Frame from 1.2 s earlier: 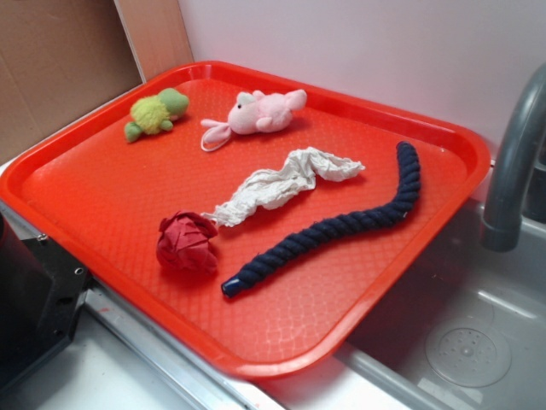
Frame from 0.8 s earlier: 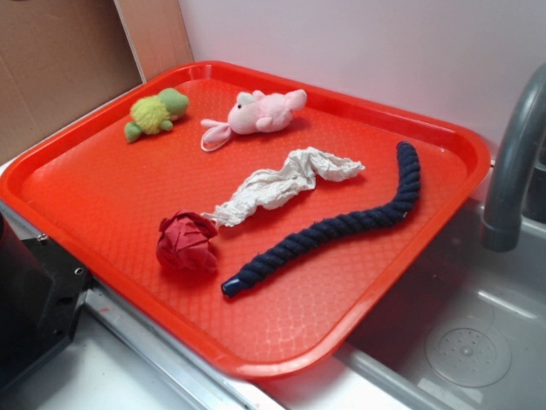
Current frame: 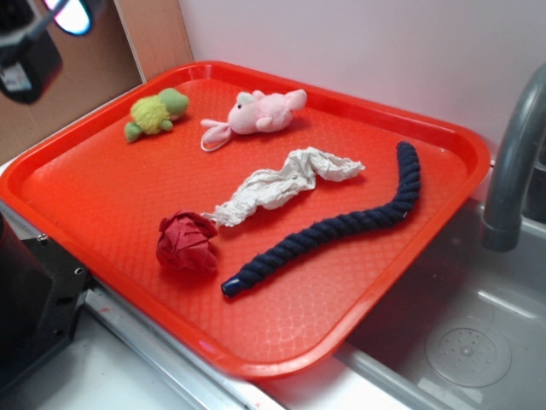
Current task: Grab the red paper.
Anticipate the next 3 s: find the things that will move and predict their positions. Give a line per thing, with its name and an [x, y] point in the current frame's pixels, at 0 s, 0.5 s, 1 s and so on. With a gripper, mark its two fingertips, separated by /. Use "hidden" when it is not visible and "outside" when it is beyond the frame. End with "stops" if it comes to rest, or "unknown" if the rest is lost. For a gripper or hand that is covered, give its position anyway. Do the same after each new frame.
crumpled red paper: [187, 242] [187, 242] [187, 242] [188, 243] [180, 220] [153, 101] [78, 12]
robot's right gripper: [95, 35]/[64, 82] [164, 105]/[114, 154] [208, 186]/[158, 233] [224, 234]/[174, 279] [214, 230]/[182, 267] [181, 107]/[173, 135] [97, 25]/[118, 35]

